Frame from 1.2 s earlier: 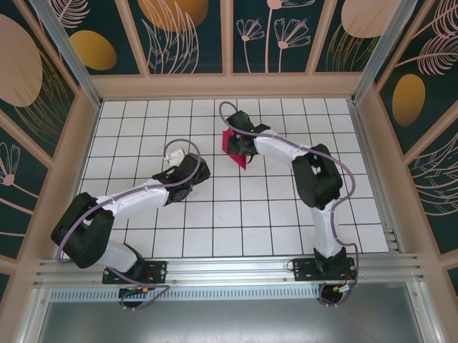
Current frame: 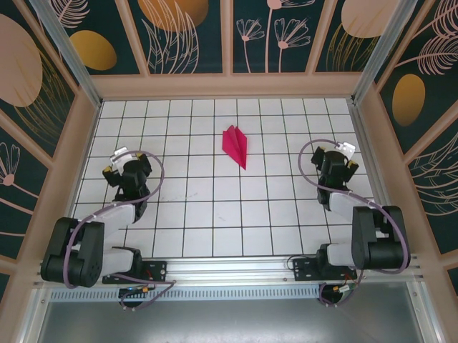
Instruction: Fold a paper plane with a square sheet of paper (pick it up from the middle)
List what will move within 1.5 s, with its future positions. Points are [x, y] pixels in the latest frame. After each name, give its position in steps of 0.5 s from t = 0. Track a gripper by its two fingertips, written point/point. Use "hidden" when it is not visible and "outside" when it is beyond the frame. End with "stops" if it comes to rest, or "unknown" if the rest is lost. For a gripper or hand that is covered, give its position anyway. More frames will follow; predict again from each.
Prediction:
robot's left gripper: [111, 167]/[135, 155] [116, 160]/[142, 154] [121, 158]/[147, 153] [122, 157]/[147, 152]
robot's right gripper: [325, 150]/[348, 161] [313, 151]/[337, 157] stops

